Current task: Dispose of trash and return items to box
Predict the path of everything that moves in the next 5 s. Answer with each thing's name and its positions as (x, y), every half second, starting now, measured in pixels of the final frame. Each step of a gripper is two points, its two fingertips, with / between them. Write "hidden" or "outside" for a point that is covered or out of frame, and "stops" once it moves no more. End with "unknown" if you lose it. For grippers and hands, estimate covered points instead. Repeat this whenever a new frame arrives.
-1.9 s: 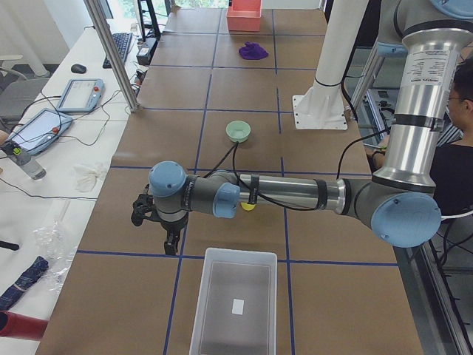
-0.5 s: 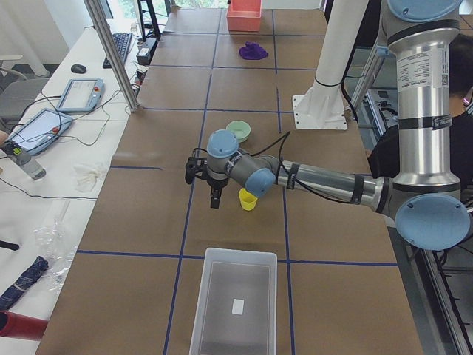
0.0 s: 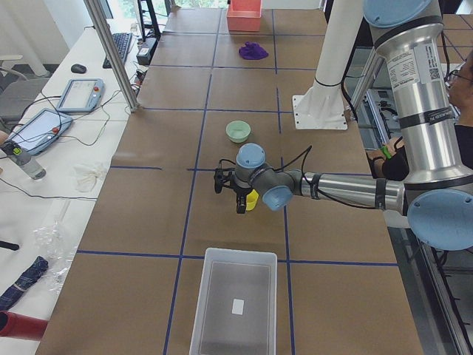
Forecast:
yellow cup: (248, 199) (248, 199) (248, 199) (248, 199) (245, 194) (239, 184) (222, 189) (203, 196) (194, 203) (192, 210) (193, 223)
robot's left gripper: (238, 210)/(239, 190) (244, 211)/(245, 191) (248, 214)/(248, 195) (249, 210)/(249, 202) (246, 198)/(246, 197) (238, 189)/(238, 188) (212, 192)/(212, 191) (196, 200)/(196, 200) (190, 209)/(190, 208) (188, 212)/(188, 211) (185, 226)/(185, 225)
robot's right gripper: (230, 6)/(231, 1) (230, 6)/(231, 1) (230, 6)/(231, 1) (230, 6)/(231, 1) (230, 6)/(230, 2) (231, 13)/(231, 9) (233, 23)/(233, 18) (242, 35)/(243, 30) (252, 46)/(252, 40) (258, 52)/(257, 44) (258, 54)/(257, 48)

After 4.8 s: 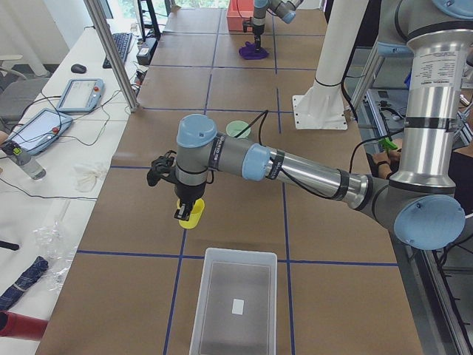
yellow cup: (191, 213) (197, 234) (204, 255) (222, 264) (238, 272) (240, 275) (241, 277) stops
purple cloth: (253, 51) (251, 48) (249, 44) (244, 27) (240, 13) (239, 9) (237, 5) (236, 2) (234, 1) (236, 3) (240, 8)
robot's left gripper: (186, 218)/(186, 218) (185, 239)/(186, 238) (200, 262)/(200, 262) (223, 281)/(224, 280) (234, 278)/(235, 277) (240, 282)/(240, 281) (235, 289)/(241, 275) (213, 262)/(225, 238) (196, 218)/(205, 196) (199, 185)/(206, 164) (212, 156)/(215, 136)
robot's right gripper: (258, 54)/(257, 47) (258, 52)/(257, 50) (253, 43)/(253, 42) (249, 28)/(249, 28) (244, 11)/(244, 10) (242, 4)/(242, 4) (242, 3)/(242, 2) outside outside outside outside

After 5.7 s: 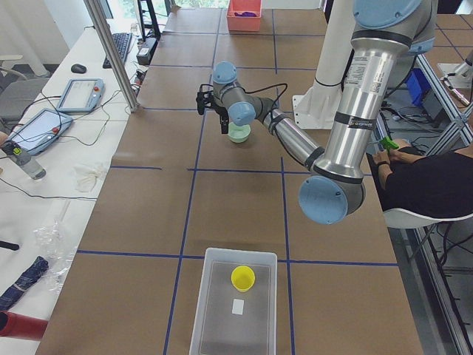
pale green bowl: (238, 132) (238, 132) (238, 132) (238, 131) (239, 130) (234, 128) (223, 124) (211, 128) (200, 143) (191, 177) (197, 221)
robot's left gripper: (227, 133)/(226, 115) (238, 138)/(236, 122) (244, 141)/(241, 126) (244, 146)/(241, 134) (242, 146)/(241, 141) (241, 136)/(241, 136) (224, 131)/(224, 130) (211, 139)/(211, 139) (197, 158)/(197, 157) (184, 194)/(185, 193) (183, 252)/(184, 251)
robot's right gripper: (242, 1)/outside (239, 3)/outside (236, 5)/outside (236, 5)/(237, 1) (236, 6)/(237, 1) (236, 7)/(237, 2) (237, 8)/(238, 3) (238, 8)/(239, 4) (235, 4)/outside stops

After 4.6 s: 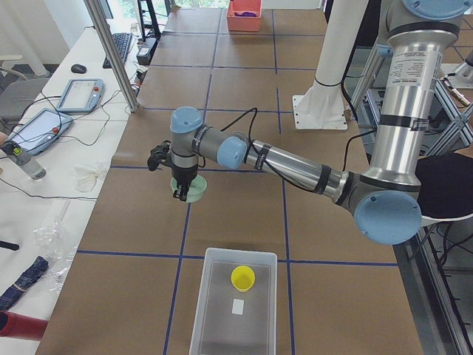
pale green bowl: (188, 187) (200, 233) (212, 279) (223, 325) (225, 328) (227, 332) (228, 335) stops
robot's left gripper: (184, 205)/(184, 205) (182, 273)/(183, 273) (198, 332)/(198, 331) (215, 341)/(215, 340) (219, 342)/(223, 333) (209, 342)/(221, 312) (193, 299)/(206, 270) (195, 260)/(202, 233) (198, 256)/(203, 229) (197, 261)/(202, 234) (196, 262)/(202, 235)

